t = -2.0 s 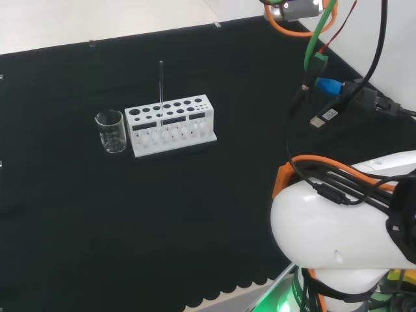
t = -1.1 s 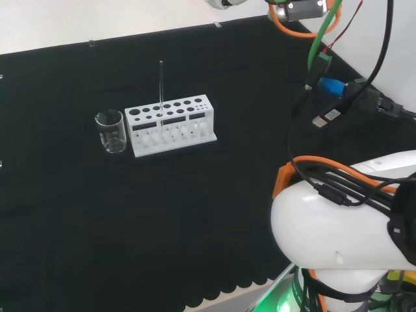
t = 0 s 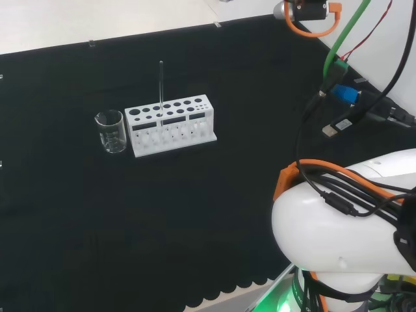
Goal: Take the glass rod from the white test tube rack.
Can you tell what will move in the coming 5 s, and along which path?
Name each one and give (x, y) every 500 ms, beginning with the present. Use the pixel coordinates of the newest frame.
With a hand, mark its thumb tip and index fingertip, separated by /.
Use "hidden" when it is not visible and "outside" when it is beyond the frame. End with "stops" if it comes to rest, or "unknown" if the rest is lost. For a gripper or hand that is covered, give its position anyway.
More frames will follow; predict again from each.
black and white robot hand: (223, 0)/(224, 0) (218, 0)/(220, 0) outside (192, 1)/(194, 0) (188, 6)/(190, 0) (182, 15)/(183, 0) (177, 25)/(179, 2) (172, 32)/(174, 8) (166, 39)/(168, 17) (162, 49)/(165, 31) (159, 58)/(162, 42)

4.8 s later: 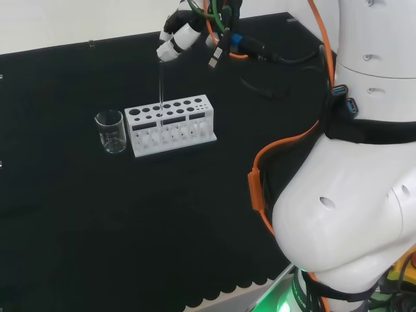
clear glass rod: (162, 101) (162, 101) (162, 101) (161, 101) (161, 101) (161, 102) (161, 102) (162, 100) (163, 88) (161, 71) (157, 61)
black and white robot hand: (161, 55)/(163, 38) (157, 63)/(161, 48) (153, 72)/(157, 58) (152, 75)/(155, 62) (150, 78)/(154, 66) (153, 80)/(155, 69) (157, 81)/(157, 71) (161, 81)/(159, 72) (162, 70)/(159, 60) (159, 55)/(156, 44) (155, 44)/(151, 33)

